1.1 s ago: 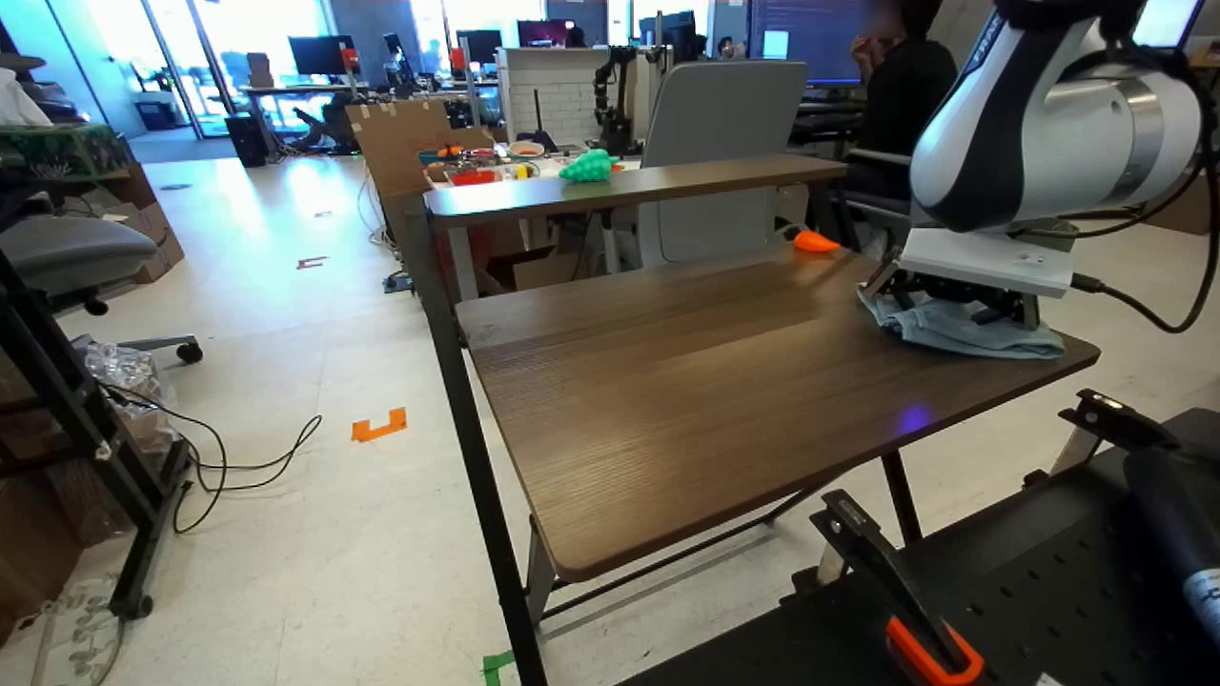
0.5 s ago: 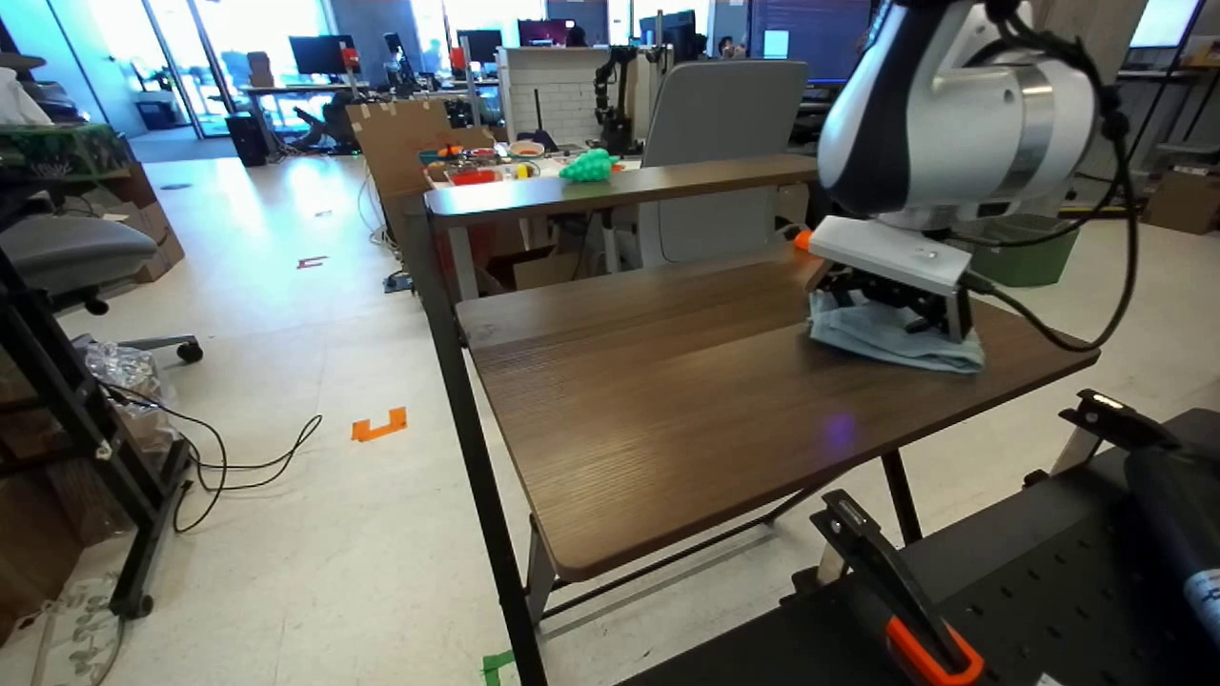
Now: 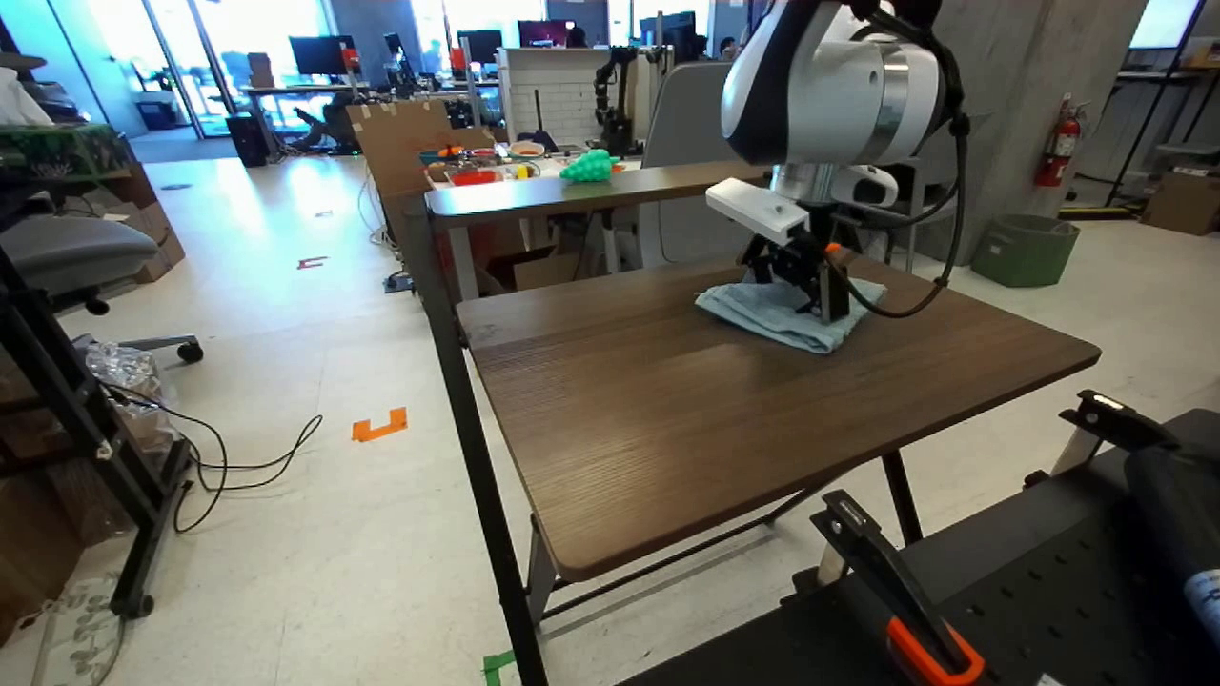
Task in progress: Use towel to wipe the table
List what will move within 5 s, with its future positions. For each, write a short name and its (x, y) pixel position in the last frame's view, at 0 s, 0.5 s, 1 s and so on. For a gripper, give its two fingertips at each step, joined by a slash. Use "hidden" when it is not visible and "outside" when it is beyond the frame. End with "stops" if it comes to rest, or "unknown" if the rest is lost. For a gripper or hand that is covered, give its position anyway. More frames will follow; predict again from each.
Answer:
light blue folded towel: (791, 309) (829, 298) (857, 314) (878, 338) (875, 347) (866, 352) (840, 334) (812, 315) (773, 304) (722, 336) (732, 387)
gripper: (803, 336)/(760, 307) (846, 326)/(809, 298) (876, 337)/(819, 310) (897, 362)/(823, 339) (873, 373)/(799, 345) (879, 371)/(803, 343) (895, 361)/(815, 340) (840, 351)/(781, 321) (797, 322)/(755, 289) (715, 361)/(662, 322) (755, 415)/(678, 379)

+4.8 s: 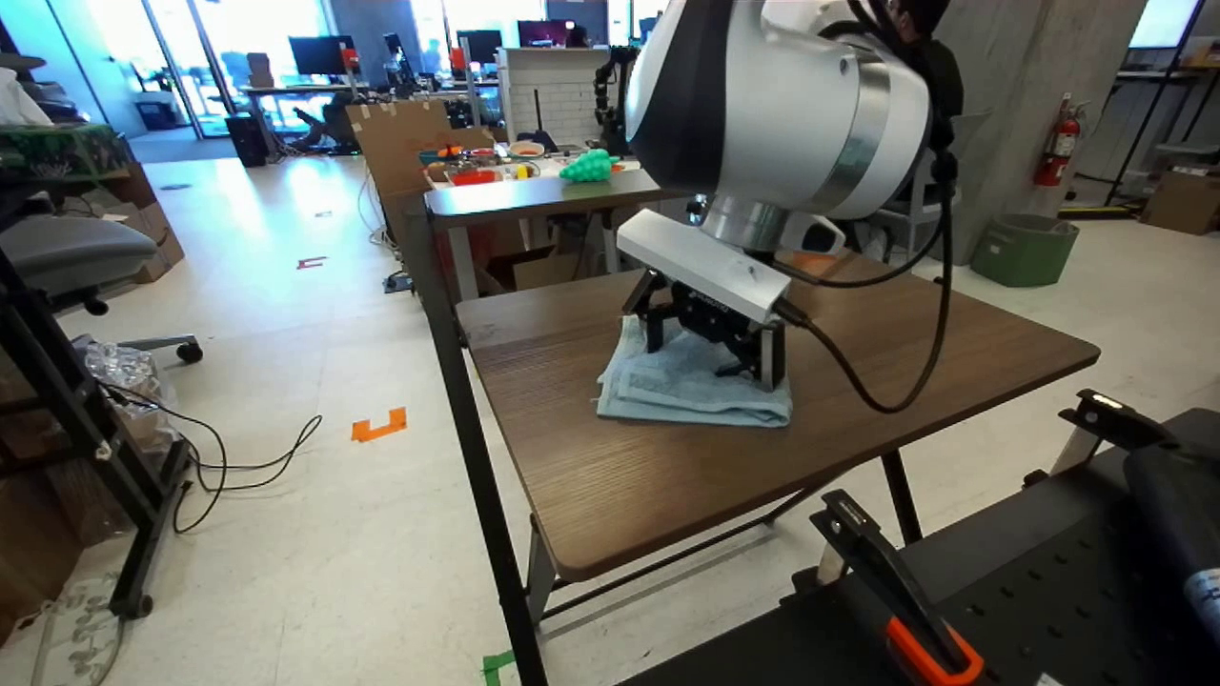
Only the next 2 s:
light blue folded towel: (694, 375) (774, 379) (825, 333) (822, 343) (801, 347)
gripper: (719, 400)/(651, 361) (799, 393)/(723, 358) (862, 317)/(798, 282) (861, 356)/(795, 323) (838, 358)/(773, 325)

